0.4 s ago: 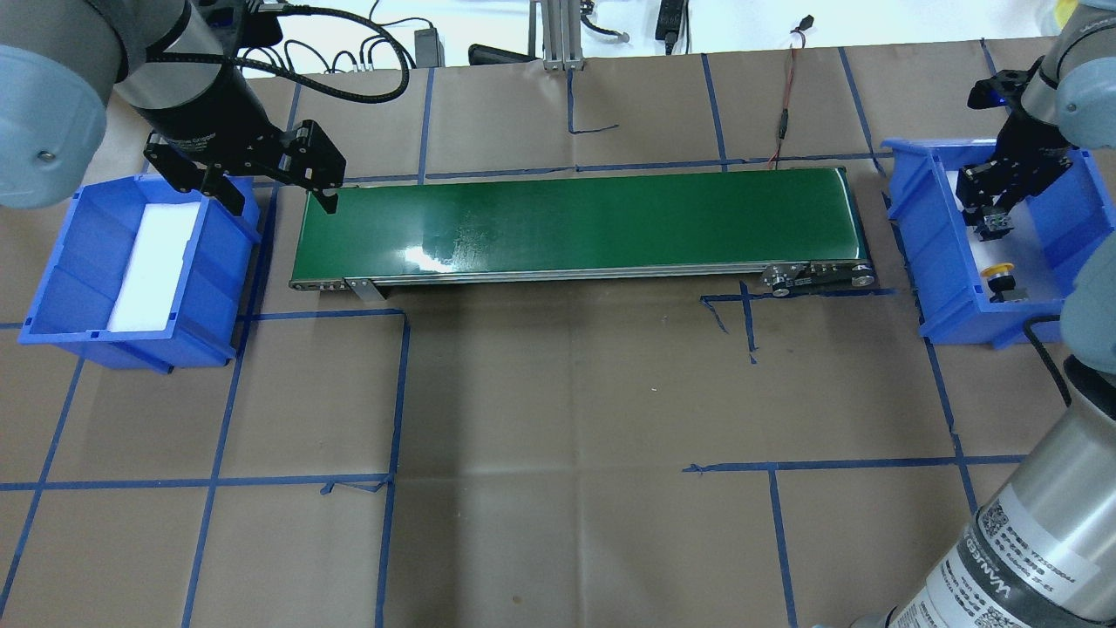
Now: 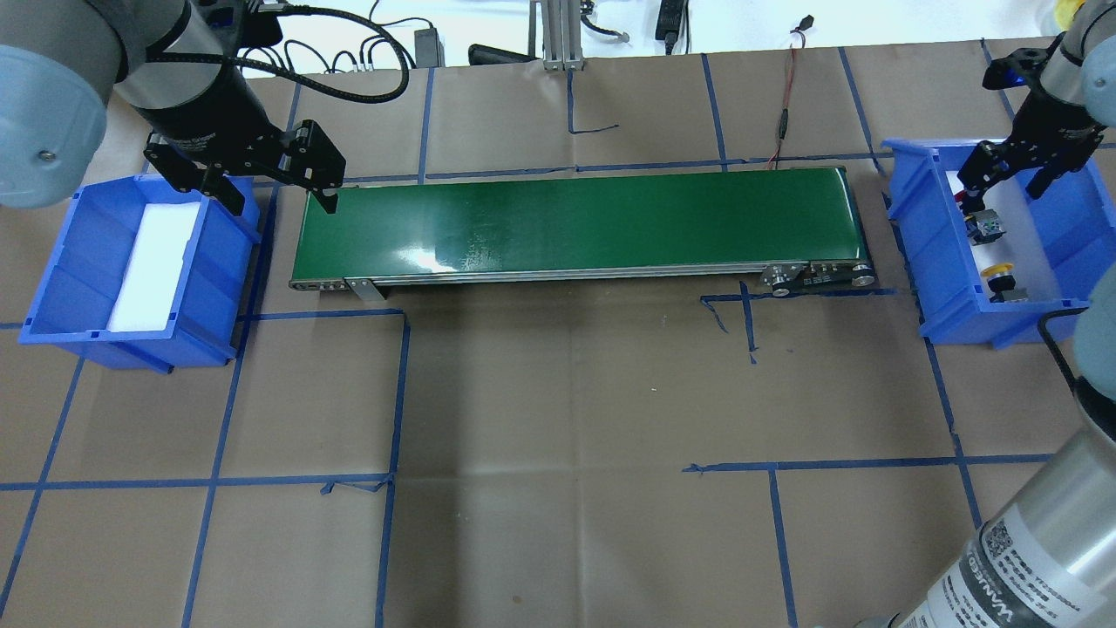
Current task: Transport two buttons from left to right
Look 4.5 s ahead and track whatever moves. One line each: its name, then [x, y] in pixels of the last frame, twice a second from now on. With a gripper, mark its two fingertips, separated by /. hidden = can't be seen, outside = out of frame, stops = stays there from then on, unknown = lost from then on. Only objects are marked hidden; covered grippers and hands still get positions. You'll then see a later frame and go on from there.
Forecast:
robot's right gripper: [977, 202]/[1032, 192] [1017, 154]/[1095, 141] [908, 110]/[1000, 103] [746, 159]/[839, 154] [740, 187]/[833, 182] [741, 207]/[835, 201] [730, 215]/[822, 207] [730, 224]/[822, 216] [730, 230]/[821, 221] [731, 237]/[822, 228]

